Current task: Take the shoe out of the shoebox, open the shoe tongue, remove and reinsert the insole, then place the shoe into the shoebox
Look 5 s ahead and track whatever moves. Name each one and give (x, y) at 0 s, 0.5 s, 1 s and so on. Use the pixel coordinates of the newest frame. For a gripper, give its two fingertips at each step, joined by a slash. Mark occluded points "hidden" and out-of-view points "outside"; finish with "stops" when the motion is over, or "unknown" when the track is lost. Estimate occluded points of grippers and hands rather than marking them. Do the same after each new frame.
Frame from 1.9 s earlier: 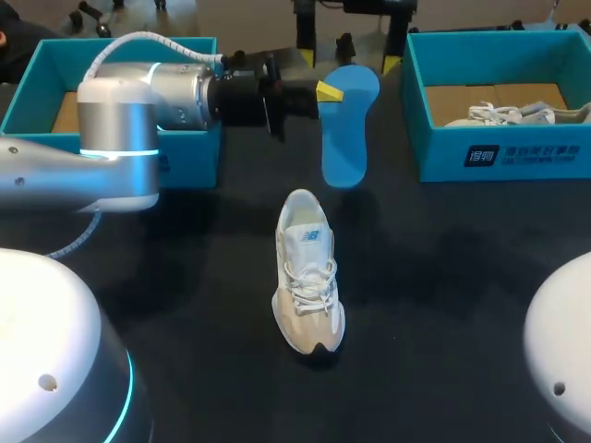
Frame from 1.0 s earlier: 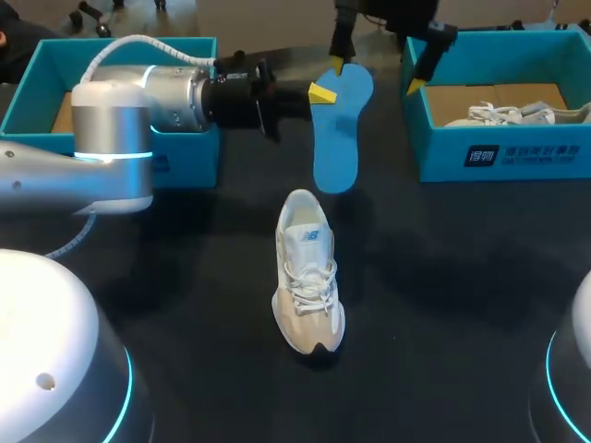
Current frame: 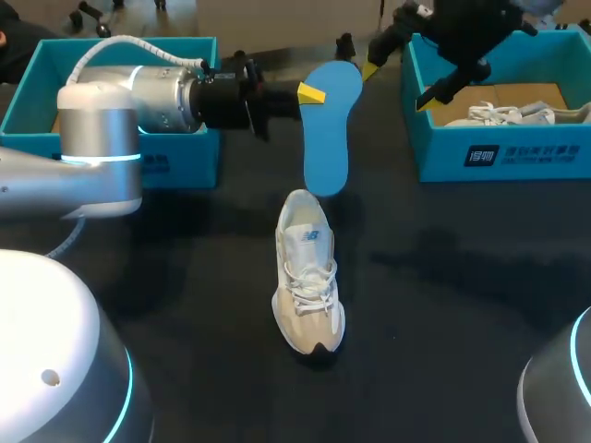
blue and black insole: (329, 125) (322, 113) (315, 98) (307, 77) (303, 68) (300, 61) (300, 60) (302, 65) (305, 71) (315, 79) (333, 82)
robot's left gripper: (324, 101)/(324, 98) (317, 95)/(316, 92) (310, 85)/(309, 84) (300, 72)/(299, 73) (297, 67)/(296, 69) (296, 68)/(296, 70) (297, 65)/(296, 68) (295, 71)/(295, 74) (299, 71)/(299, 74) (311, 81)/(311, 84) (330, 82)/(330, 85)
robot's right gripper: (365, 79)/(413, 106) (373, 88)/(409, 121) (385, 85)/(406, 124) (396, 84)/(407, 124) (398, 85)/(407, 125) (397, 85)/(403, 126) (394, 82)/(401, 124) (392, 79)/(397, 123) (387, 77)/(391, 122) (373, 81)/(378, 119) (359, 84)/(363, 107)

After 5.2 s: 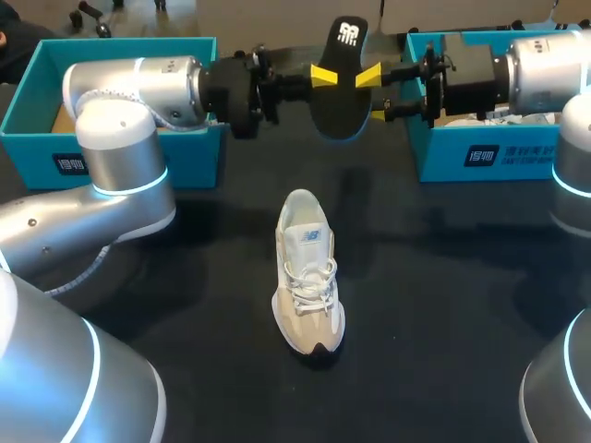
blue and black insole: (341, 82) (348, 82) (353, 80) (355, 78) (357, 76) (354, 73) (352, 71) (351, 74) (344, 82) (343, 84) (331, 93)
robot's left gripper: (337, 81)/(337, 83) (348, 79)/(348, 82) (346, 81)/(346, 83) (331, 63)/(333, 99) (303, 65)/(302, 118) (287, 78)/(280, 134) (287, 77)/(280, 133) (287, 85)/(279, 141) (270, 124)/(259, 175) (255, 154)/(240, 201) (252, 175)/(240, 221)
robot's right gripper: (356, 85)/(359, 106) (351, 88)/(354, 104) (351, 95)/(351, 97) (353, 95)/(354, 96) (359, 91)/(360, 92) (352, 90)/(352, 91) (351, 89)/(351, 91) (353, 96)/(353, 97) (346, 112)/(346, 111) (345, 112)/(346, 112) (334, 125)/(335, 124)

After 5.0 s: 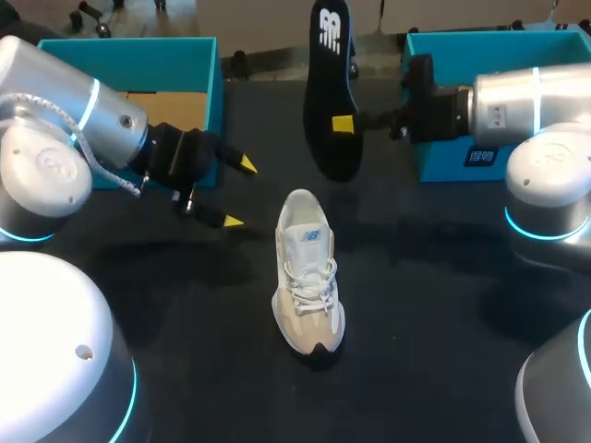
blue and black insole: (331, 93) (308, 113) (306, 113) (303, 127) (301, 141) (299, 154) (294, 160) (289, 165) (291, 164) (293, 165) (297, 170)
robot's left gripper: (252, 175)/(240, 221) (260, 190)/(251, 233) (266, 201)/(259, 244) (266, 203)/(259, 247) (265, 203)/(260, 248) (263, 203)/(258, 247) (263, 206)/(258, 251) (261, 208)/(257, 252) stops
robot's right gripper: (334, 125)/(335, 124) (311, 146)/(311, 145) (308, 145)/(309, 145) (302, 161)/(302, 161) (300, 173)/(300, 173) (301, 182)/(301, 182) (295, 181)/(295, 181) (289, 190)/(289, 190) (290, 190)/(290, 190) (293, 191)/(293, 191) (299, 195)/(299, 195)

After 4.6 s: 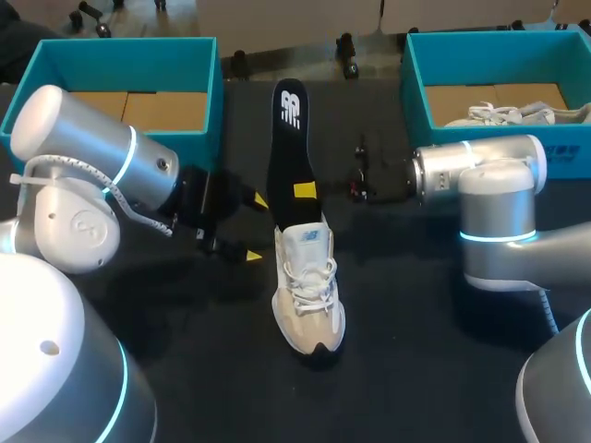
blue and black insole: (294, 165) (298, 171) (296, 182) (296, 193) (298, 197) (299, 195) (300, 199) (300, 209) (301, 213) (302, 213) (303, 231)
robot's right gripper: (294, 191)/(295, 191) (299, 198)/(299, 197) (298, 209)/(298, 208) (297, 220)/(297, 219) (298, 223)/(298, 223) (295, 212)/(296, 209) (295, 214)/(296, 214) (295, 229)/(295, 228) (295, 227)/(296, 226) (296, 215)/(296, 215) (297, 235)/(297, 235)

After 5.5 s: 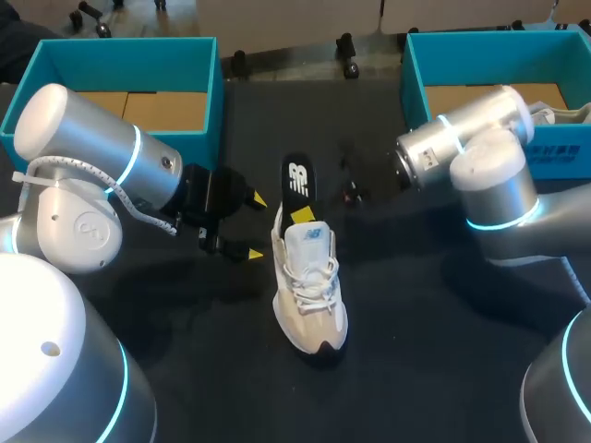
blue and black insole: (303, 233) (302, 236) (303, 246) (303, 249) (304, 254) (305, 262) (306, 265) (306, 270) stops
robot's right gripper: (294, 221)/(296, 218) (294, 223)/(294, 223) (294, 241)/(294, 241) (292, 224)/(294, 222) (293, 233)/(294, 233) (294, 240)/(295, 240) (298, 226)/(299, 226) (294, 241)/(295, 241) (290, 235)/(293, 235) (295, 234)/(295, 234) (290, 231)/(294, 232)

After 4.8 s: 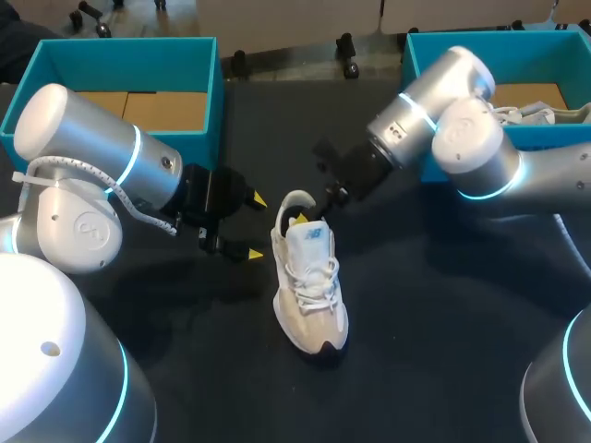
robot's left gripper: (262, 210)/(259, 254) (262, 210)/(259, 254) (262, 210)/(259, 254) (262, 210)/(259, 254) (262, 210)/(259, 254) (262, 210)/(259, 254) (262, 210)/(259, 254) (262, 210)/(259, 253) (249, 185)/(241, 230) (217, 159)/(202, 205) (184, 128)/(171, 176)
robot's right gripper: (294, 234)/(295, 234) (288, 228)/(294, 228) (287, 226)/(293, 225) (283, 220)/(291, 218) (287, 209)/(297, 205) (294, 195)/(305, 192) (314, 201)/(314, 201) (312, 195)/(312, 195) (311, 206)/(311, 206) (304, 208)/(304, 208) (302, 211)/(302, 211)

